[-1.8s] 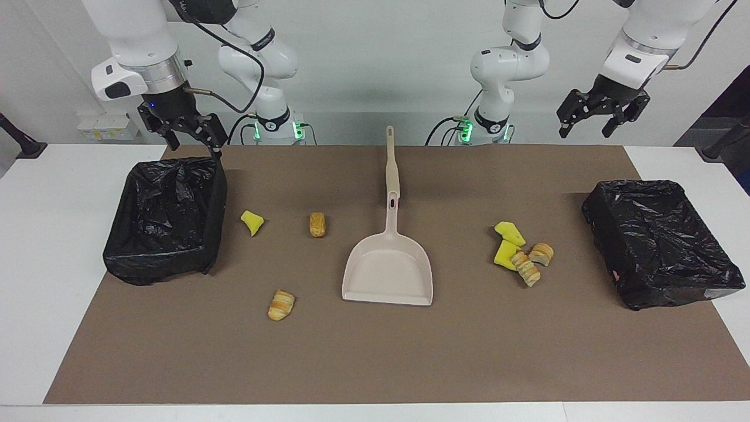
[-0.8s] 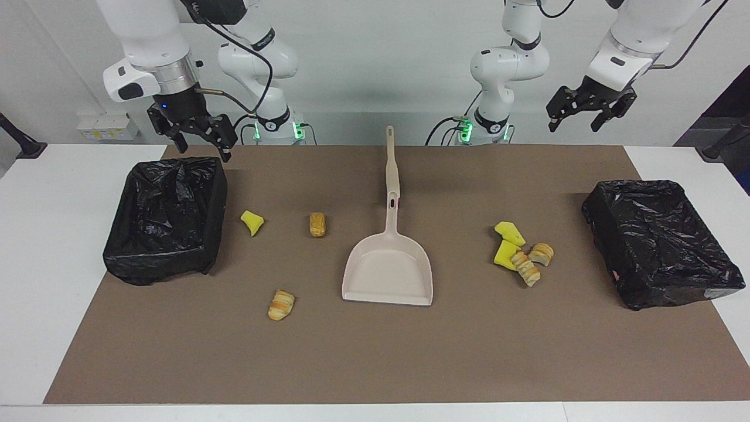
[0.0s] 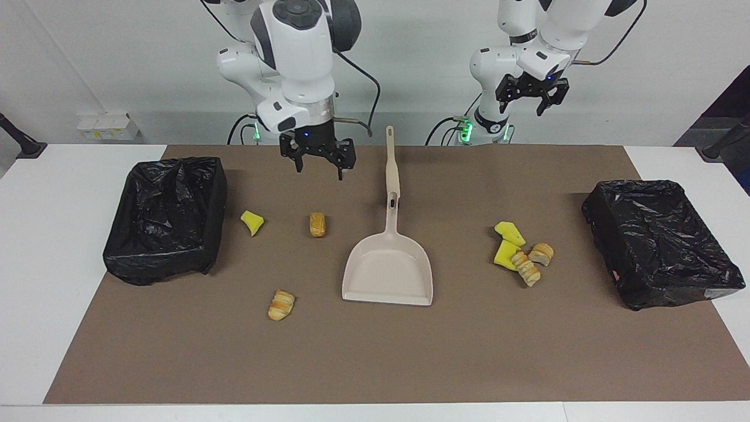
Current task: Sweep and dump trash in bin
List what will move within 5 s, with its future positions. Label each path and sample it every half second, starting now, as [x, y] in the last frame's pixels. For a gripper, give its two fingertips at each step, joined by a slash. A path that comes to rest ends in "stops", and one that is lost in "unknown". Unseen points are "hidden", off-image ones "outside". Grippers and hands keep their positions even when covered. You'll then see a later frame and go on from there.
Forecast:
beige dustpan: [388, 263] [388, 263] [388, 263] [388, 263] [383, 265] [380, 270] [382, 272] [380, 270] [373, 259] [377, 252] [386, 246]
robot's left gripper: [504, 111]/[538, 113] [501, 109]/[535, 111] [502, 110]/[535, 111] [502, 110]/[535, 112] [502, 110]/[535, 112] [500, 111]/[534, 113] [452, 115]/[485, 120] [398, 134]/[428, 137] [378, 151]/[405, 153] [373, 143]/[400, 143] [379, 144]/[395, 144]
robot's right gripper: [301, 170]/[339, 177] [351, 196]/[386, 203] [383, 220]/[417, 225] [378, 226]/[408, 231] [385, 229]/[397, 231] [376, 234]/[387, 235] [355, 244]/[366, 240] [344, 252]/[349, 243] [336, 253]/[338, 243] [340, 250]/[341, 241] [353, 246]/[352, 236]

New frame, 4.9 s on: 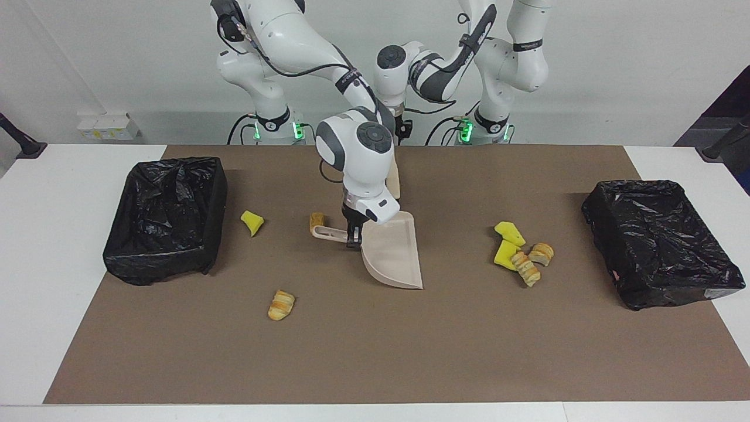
beige hand brush with black bristles: [393, 170] [400, 165] [431, 159] [495, 166] [571, 192] [593, 231] [549, 237] [511, 231] [494, 228] [512, 231] [506, 237]
yellow sponge chunk: [510, 232] [510, 232] [510, 232] [510, 232] [510, 232] [510, 232] [508, 235] [466, 240] [449, 237] stops
yellow and green sponge piece: [507, 254] [507, 254] [507, 254] [507, 254] [507, 254] [507, 255] [503, 258] [471, 263] [451, 259] stops
long striped bread piece: [526, 268] [526, 268] [526, 268] [526, 268] [526, 268] [526, 268] [523, 270] [492, 264] [472, 263] stops
short croissant piece: [540, 253] [540, 253] [540, 253] [540, 253] [540, 253] [540, 253] [533, 252] [492, 246] [475, 245] stops
robot's left gripper: [376, 143]/[397, 144] [390, 141]/[397, 141] [422, 123]/[430, 123] [481, 127]/[490, 126] [554, 153]/[563, 152] [571, 197]/[580, 196] [535, 202]/[544, 202] [501, 196]/[509, 196] [485, 190]/[493, 190] [500, 191]/[509, 191] [495, 202]/[503, 202]

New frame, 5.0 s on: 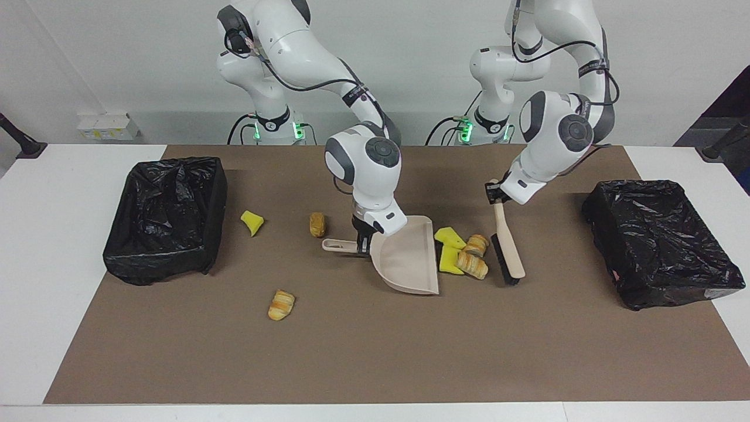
beige hand brush with black bristles: [505, 238] [458, 230] [445, 216] [481, 216] [486, 223] [446, 215] [429, 208] [443, 208] [465, 209] [441, 206] [424, 205]
yellow sponge chunk: [449, 237] [436, 228] [421, 216] [411, 216] [411, 217] [410, 218] [402, 221] stops
yellow and green sponge piece: [450, 259] [443, 257] [441, 243] [442, 242] [442, 241] [428, 239] [425, 238] [429, 239] [435, 241] [429, 243] [412, 245]
long striped bread piece: [472, 265] [446, 257] [435, 249] [435, 254] [436, 254] [420, 254] [411, 254] [410, 255] [409, 257] stops
short croissant piece: [476, 246] [449, 239] [465, 239] [462, 238] [462, 238] [442, 228] [433, 224] [431, 224] [430, 224] stops
robot's left gripper: [491, 202]/[499, 202] [444, 195]/[452, 195] [432, 179]/[440, 180] [467, 176]/[475, 177] [479, 190]/[486, 190] [434, 184]/[441, 184] [415, 177]/[422, 178] [440, 164]/[448, 165] [456, 174]/[463, 174] [431, 176]/[439, 177] [416, 171]/[423, 172]
robot's right gripper: [360, 256]/[361, 247] [360, 256]/[361, 247] [359, 251]/[359, 241] [351, 243]/[351, 234] stops

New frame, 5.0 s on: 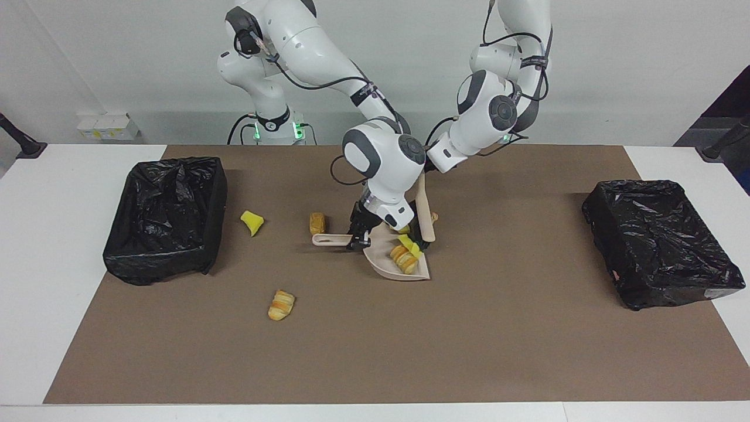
beige dustpan: [388, 245] [388, 244] [388, 244] [388, 244] [387, 243] [387, 243] [387, 243] [381, 243] [369, 244] [332, 225] [265, 210]
beige hand brush with black bristles: [423, 205] [429, 206] [449, 203] [474, 206] [459, 212] [432, 213] [431, 208] [445, 202] [467, 192] [447, 180] [408, 184]
yellow sponge chunk: [398, 224] [390, 225] [390, 225] [390, 225] [390, 224] [389, 224] [386, 225] [379, 226] [368, 227] [335, 208] [272, 191]
yellow and green sponge piece: [410, 245] [415, 250] [440, 251] [445, 250] [433, 247] [416, 241] [407, 237] [401, 237] [390, 239] [357, 222] [292, 208]
long striped bread piece: [404, 259] [399, 259] [398, 259] [398, 259] [398, 258] [397, 258] [397, 258] [392, 259] [379, 260] [342, 244] [274, 230]
short croissant piece: [427, 219] [416, 223] [415, 223] [415, 223] [414, 222] [411, 221] [406, 219] [400, 220] [391, 220] [360, 203] [299, 187]
robot's left gripper: [415, 170]/[422, 172] [420, 170]/[427, 171] [442, 165]/[450, 166] [466, 169]/[474, 170] [464, 188]/[471, 190] [433, 178]/[441, 180] [424, 172]/[432, 174] [435, 169]/[442, 170] [459, 156]/[468, 157] [439, 142]/[447, 142] [391, 151]/[399, 151]
robot's right gripper: [350, 249]/[349, 239] [350, 248]/[349, 238] [350, 247]/[349, 238] [350, 247]/[349, 238] [350, 247]/[349, 238] [349, 246]/[348, 236] [349, 246]/[348, 236] [349, 246]/[348, 237] [332, 248]/[333, 238] [288, 225]/[291, 215] [221, 204]/[226, 194]

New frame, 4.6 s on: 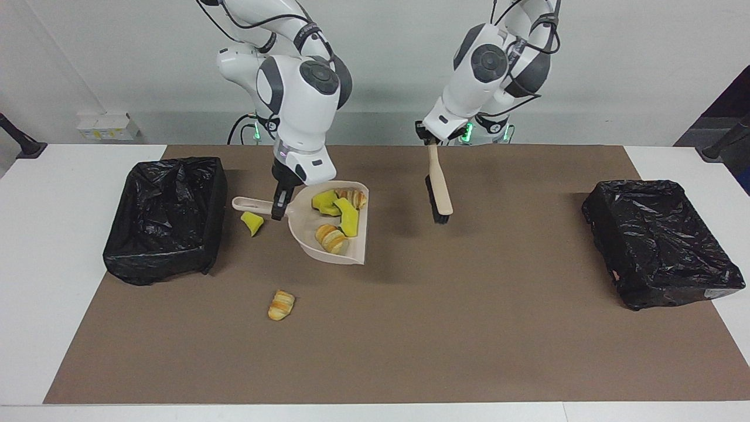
beige dustpan: [321, 220] [251, 208] [185, 204] [152, 199] [136, 193] [126, 189] [121, 186] [118, 183] [114, 176] [126, 180] [174, 205]
beige hand brush with black bristles: [437, 178] [400, 185] stops
yellow sponge chunk: [326, 203] [259, 188] [193, 184] [160, 180] [146, 176] [135, 170] [154, 175] [178, 185] [183, 188] [183, 188] hidden
yellow and green sponge piece: [347, 217] [278, 205] [209, 202] [178, 196] [167, 191] [159, 187] [173, 198] [192, 206] [196, 204] [196, 204] hidden
long striped bread piece: [332, 239] [259, 228] [186, 224] [156, 217] [148, 211] [141, 208] [137, 203] [165, 207] [185, 211] [185, 211] hidden
short croissant piece: [350, 198] [286, 184] [221, 182] [188, 179] [174, 174] [168, 171] [185, 181] [201, 189] [202, 189] [202, 189] hidden
robot's left gripper: [426, 143]/[435, 143] [389, 153]/[397, 152] [391, 154]/[399, 154] [389, 157]/[397, 157] [381, 157]/[408, 157] [403, 170]/[432, 168] [469, 171]/[500, 170] [524, 158]/[559, 157] [550, 128]/[589, 125] stops
robot's right gripper: [276, 218]/[279, 209] [203, 202]/[208, 192] [123, 198]/[131, 188] [89, 184]/[95, 175] [88, 187]/[91, 176] [74, 174]/[77, 163] [73, 162]/[77, 151] [81, 157]/[85, 146] [67, 144]/[72, 134] [67, 139]/[76, 131] [130, 175]/[144, 170]

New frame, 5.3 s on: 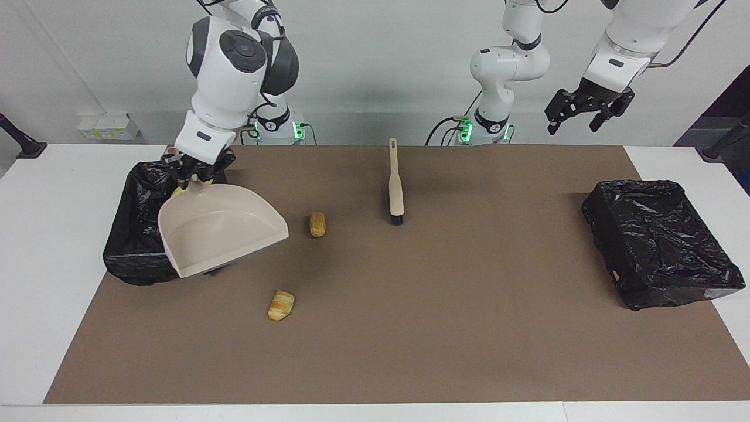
beige dustpan: [218, 223] [290, 257] [342, 276] [378, 286] [392, 289] [401, 291] stops
robot's right gripper: [182, 186]/[196, 184] [274, 220]/[288, 220] [342, 238]/[354, 240] [378, 251]/[390, 253] [395, 251]/[406, 252] [395, 251]/[411, 251] [390, 244]/[419, 245] [376, 205]/[412, 207] [385, 162]/[416, 164] [379, 151]/[406, 154] [379, 157]/[403, 160]

